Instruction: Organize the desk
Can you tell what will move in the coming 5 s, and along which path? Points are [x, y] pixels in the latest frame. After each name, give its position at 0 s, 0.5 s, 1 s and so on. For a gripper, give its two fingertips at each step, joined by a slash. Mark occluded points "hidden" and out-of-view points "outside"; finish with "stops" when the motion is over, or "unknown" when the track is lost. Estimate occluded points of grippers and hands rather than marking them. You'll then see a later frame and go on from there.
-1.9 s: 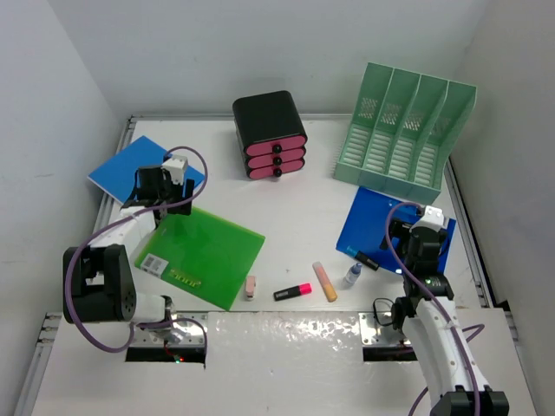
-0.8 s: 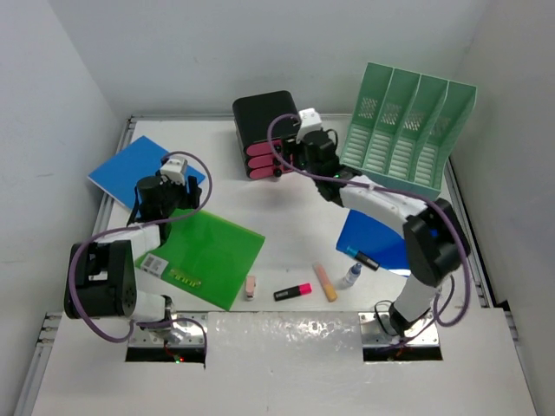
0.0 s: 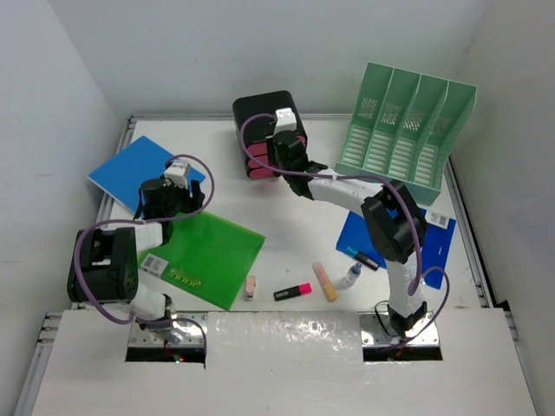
pink drawer with black knob: [271, 127] [273, 138] [282, 164] stops
robot's right gripper: [273, 145]/[284, 143] [278, 158]/[283, 156] [281, 190]/[300, 184] [303, 188]/[336, 174] [341, 243]/[371, 228] [338, 265]/[364, 254] [344, 275]/[361, 268] [349, 270]/[358, 267] [321, 191]/[330, 186] [289, 160]/[295, 153] [290, 164]/[294, 156]

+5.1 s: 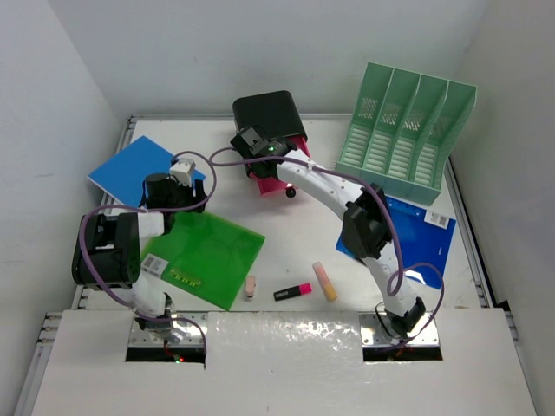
pink drawer with black knob: [282, 165] [282, 165] [282, 165] [282, 165] [282, 165] [277, 147] [271, 130] [270, 123] stops
small clear bottle with blue cap: hidden hidden [280, 185] [280, 185] [280, 185] [276, 158] hidden hidden hidden hidden hidden
robot's left gripper: [192, 194]/[208, 198] [192, 193]/[208, 197] [193, 194]/[208, 198] [194, 194]/[209, 198] [194, 195]/[209, 198] [194, 195]/[209, 199] [194, 195]/[209, 199] [198, 184]/[212, 188] [203, 124]/[217, 129] [205, 131]/[220, 135] [205, 136]/[219, 138]
robot's right gripper: [290, 166]/[295, 156] [283, 170]/[291, 154] [284, 175]/[300, 159] [293, 217]/[309, 208] [287, 199]/[296, 196] [282, 171]/[290, 169] [273, 150]/[282, 148] [271, 160]/[286, 157] [272, 158]/[285, 156] [275, 161]/[286, 159] [275, 157]/[281, 156]

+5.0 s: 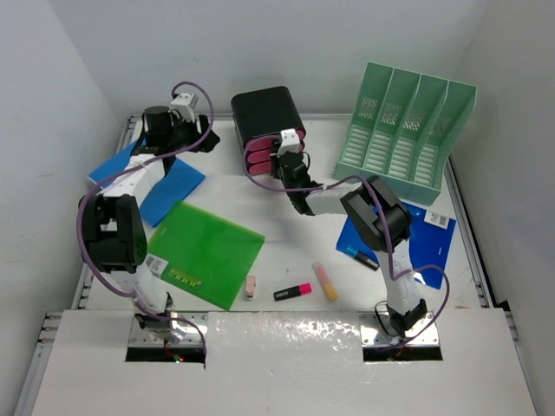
pink drawer with black knob: [271, 135] [274, 149] [279, 168] stops
robot's left gripper: [205, 136]/[219, 138] [206, 142]/[220, 144] [206, 165]/[220, 168] [203, 172]/[217, 177] [196, 171]/[211, 177] [195, 172]/[210, 178] [194, 172]/[210, 178] [195, 172]/[210, 178] [196, 175]/[211, 181] stops
robot's right gripper: [275, 157]/[281, 156] [279, 169]/[284, 168] [279, 200]/[297, 193] [273, 240]/[291, 226] [235, 278]/[254, 264] [244, 288]/[258, 276] [255, 285]/[259, 282] [275, 176]/[280, 172] [278, 157]/[282, 153] [288, 165]/[292, 158] [279, 171]/[284, 162]

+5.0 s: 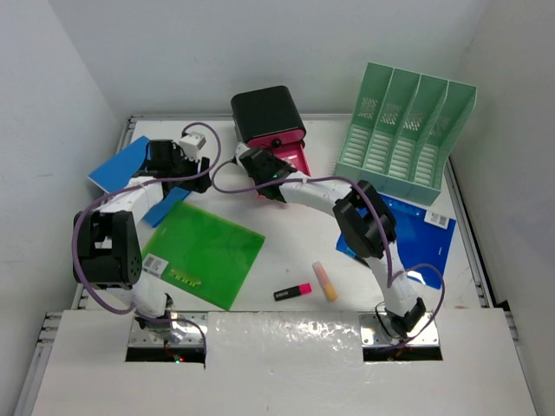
pink drawer with black knob: [280, 171] [280, 171] [280, 171] [280, 171] [277, 159] [273, 144] [271, 135] stops
robot's right gripper: [280, 171]/[285, 162] [269, 174]/[275, 166] [282, 203]/[293, 197] [283, 203]/[293, 200] [282, 183]/[287, 182] [277, 159]/[282, 159] [275, 152]/[282, 152] [275, 149]/[282, 148] [273, 154]/[285, 153] [269, 164]/[283, 162] [271, 164]/[282, 163]

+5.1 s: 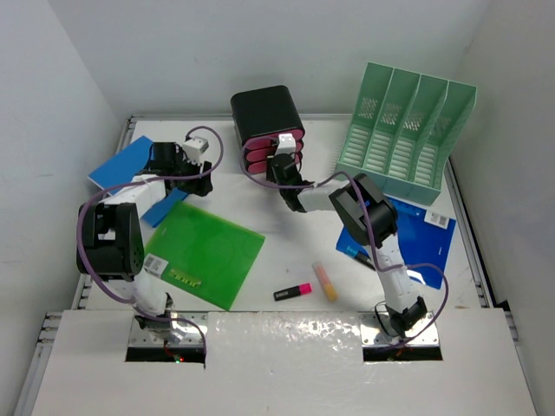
pink drawer with black knob: [271, 147] [271, 147] [278, 173] [280, 179] stops
black highlighter with pink cap: [292, 292] [292, 292] [292, 292] [292, 292] [292, 292] [292, 292] hidden hidden hidden [310, 258] [299, 235]
robot's left gripper: [197, 183]/[212, 188] [197, 183]/[212, 188] [201, 184]/[215, 190] [249, 199]/[257, 212] [285, 291]/[280, 315] [294, 285]/[293, 300] [303, 277]/[304, 299] [301, 262]/[310, 284] [306, 258]/[317, 279] [307, 252]/[312, 263] [293, 245]/[296, 252]
robot's right gripper: [272, 164]/[283, 163] [275, 166]/[281, 165] [283, 193]/[289, 192] [298, 198]/[327, 190] [367, 222]/[398, 225] [366, 226]/[397, 228] [366, 227]/[397, 229] stops

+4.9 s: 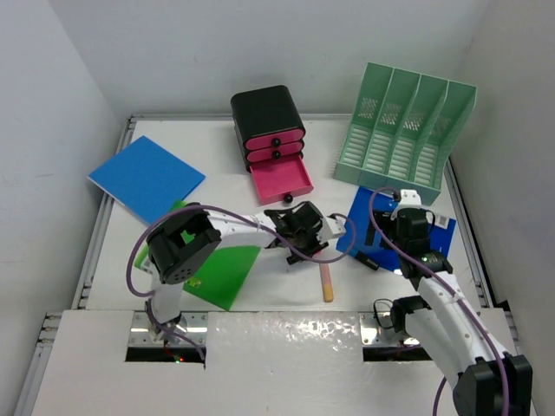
black highlighter with pink cap: [305, 253] [280, 180] [278, 180] [278, 182] [278, 182] [278, 182] [278, 182] [278, 182] hidden [278, 182] [278, 182]
black highlighter with blue cap: [362, 258] [362, 258] [362, 258] [362, 260] [364, 260] [328, 205] hidden hidden hidden [282, 168] [282, 168]
robot's left gripper: [305, 250]/[308, 257] [283, 169]/[287, 175] [278, 170]/[282, 176] [276, 173]/[284, 190] [259, 172]/[272, 193] [221, 175]/[239, 190] [199, 168]/[220, 180] [200, 168]/[220, 180] [201, 168]/[221, 180] stops
robot's right gripper: [368, 230]/[399, 231] [369, 231]/[400, 232] [359, 240]/[388, 239] [349, 254]/[374, 250] [353, 256]/[364, 253] [340, 222]/[344, 220] [277, 164]/[278, 160] [277, 171]/[277, 166] [274, 181]/[273, 161] [279, 174]/[301, 155] [299, 281]/[325, 264]

